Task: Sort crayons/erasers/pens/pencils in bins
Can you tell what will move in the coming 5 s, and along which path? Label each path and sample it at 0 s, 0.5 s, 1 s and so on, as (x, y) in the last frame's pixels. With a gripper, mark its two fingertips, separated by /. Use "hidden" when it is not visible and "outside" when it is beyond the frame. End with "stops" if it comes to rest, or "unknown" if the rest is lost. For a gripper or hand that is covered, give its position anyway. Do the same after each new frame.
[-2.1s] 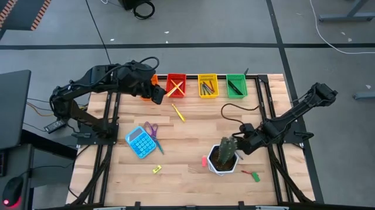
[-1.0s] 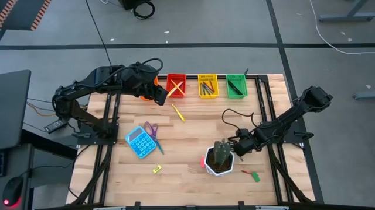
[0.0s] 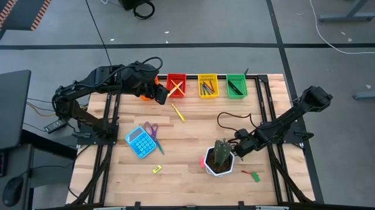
gray crayon: hidden (234, 143) (221, 114) (210, 92) (208, 90) stops
robot's left gripper: (166, 89)/(170, 91) (168, 88)/(171, 90) (170, 86)/(173, 88) (178, 58)/(182, 60) (165, 28)/(169, 29) (150, 9)/(154, 9) (149, 9)/(153, 9) (155, 12)/(159, 13) (170, 35)/(173, 36) (180, 65)/(183, 67) (182, 75)/(184, 77)
robot's right gripper: (239, 151)/(239, 151) (233, 141)/(234, 141) (220, 105)/(221, 105) (209, 83)/(210, 83) (209, 85)/(210, 84) (210, 86)/(211, 86) (209, 86)/(211, 86) (210, 81)/(212, 81) (235, 105)/(237, 104) (248, 134)/(250, 133) (252, 160)/(253, 158)

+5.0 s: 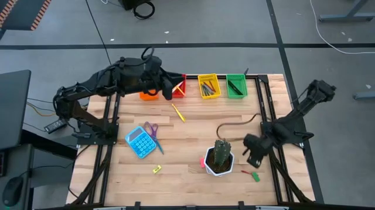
red crayon: (247, 172) hidden hidden hidden hidden hidden hidden hidden hidden (235, 131) (218, 101)
robot's left gripper: (182, 75)/(184, 77) (168, 72)/(170, 75) (167, 73)/(170, 76) (167, 72)/(169, 75) (167, 72)/(169, 75) (167, 72)/(169, 75) (167, 72)/(169, 75) (167, 72)/(169, 75) (167, 72)/(169, 74) (165, 64)/(167, 66) (157, 47)/(161, 49)
robot's right gripper: (252, 160)/(253, 158) (252, 175)/(253, 172) (245, 175)/(246, 173) (249, 172)/(249, 169) (249, 170)/(249, 167) (248, 170)/(249, 166) (248, 168)/(249, 165) (249, 166)/(249, 165) (248, 158)/(248, 157) (236, 137)/(236, 136) (219, 99)/(220, 98)

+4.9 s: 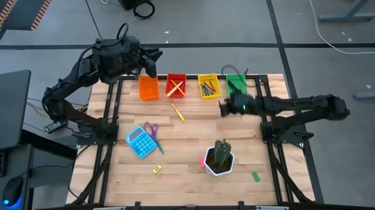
red crayon: (221, 105) (206, 86) (210, 88) stops
robot's left gripper: (159, 49)/(162, 52) (152, 39)/(155, 42) (151, 39)/(155, 42) (151, 38)/(155, 41) (151, 40)/(155, 43) (154, 60)/(157, 62) (147, 88)/(151, 90) (159, 108)/(161, 112) (175, 109)/(173, 113) (181, 103)/(177, 107) (182, 106)/(178, 110)
robot's right gripper: (220, 106)/(221, 106) (209, 83)/(210, 83) (208, 84)/(208, 84) (210, 84)/(211, 84) (208, 84)/(211, 83) (212, 88)/(214, 87) (224, 100)/(226, 98) (229, 103)/(232, 101) (230, 109)/(232, 107) (232, 108)/(235, 106) (233, 105)/(235, 103)

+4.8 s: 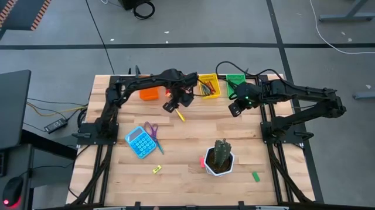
yellow pen: (179, 113) (179, 113) (179, 113) (179, 113) (178, 115) (180, 109) (193, 91) (208, 74) (218, 65) stops
robot's left gripper: (182, 103)/(178, 108) (181, 109)/(177, 113) (183, 115)/(180, 118) (184, 117)/(181, 120) (183, 117)/(182, 119) (186, 114)/(185, 115) (195, 94)/(195, 97) (213, 62)/(214, 64) (218, 57)/(219, 58) (219, 58)/(220, 59) (218, 59)/(220, 61)
robot's right gripper: (233, 106)/(235, 104) (233, 105)/(235, 103) (233, 105)/(235, 103) (233, 105)/(236, 103) (233, 106)/(236, 104) (235, 107)/(238, 105) (237, 98)/(239, 96) (227, 83)/(230, 79) (220, 80)/(222, 75) (215, 79)/(218, 74) (217, 77)/(217, 76)

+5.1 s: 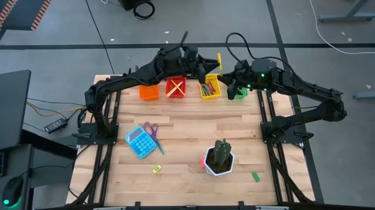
yellow pen: (220, 66) (234, 69) (233, 79) (237, 82) (236, 83) (235, 86) stops
robot's left gripper: (217, 61)/(219, 64) (199, 62)/(202, 68) (194, 70)/(195, 75) (193, 78)/(194, 83) (193, 79)/(194, 82) (194, 81)/(194, 83) (193, 83)/(194, 85) (175, 101)/(176, 105) (160, 140)/(162, 147) (157, 159)/(159, 163) (157, 167)/(159, 172)
robot's right gripper: (218, 77)/(218, 76) (237, 82)/(238, 81) (238, 87)/(239, 86) (241, 91)/(242, 90) (240, 93)/(241, 93) (238, 95)/(240, 95) (237, 92)/(239, 91) (238, 82)/(241, 80) (246, 86)/(249, 84) (245, 88)/(248, 86) (244, 90)/(247, 87)

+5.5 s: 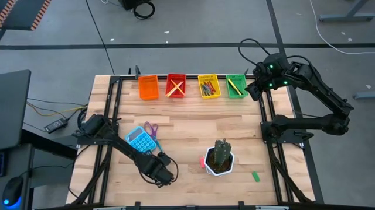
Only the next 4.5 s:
robot's left gripper: (155, 167)/(158, 172) (156, 167)/(158, 170) (156, 166)/(158, 169) (160, 154)/(162, 157) (157, 120)/(158, 122) (146, 80)/(147, 82) (149, 76)/(150, 77) (164, 98)/(164, 98) (171, 123)/(171, 123) (175, 134)/(175, 134)
robot's right gripper: (245, 90)/(247, 87) (245, 90)/(247, 87) (245, 90)/(247, 87) (245, 90)/(247, 87) (245, 90)/(247, 87) (246, 86)/(249, 83) (248, 84)/(251, 81) (248, 83)/(252, 81) (252, 106)/(255, 105) (256, 125)/(260, 123)

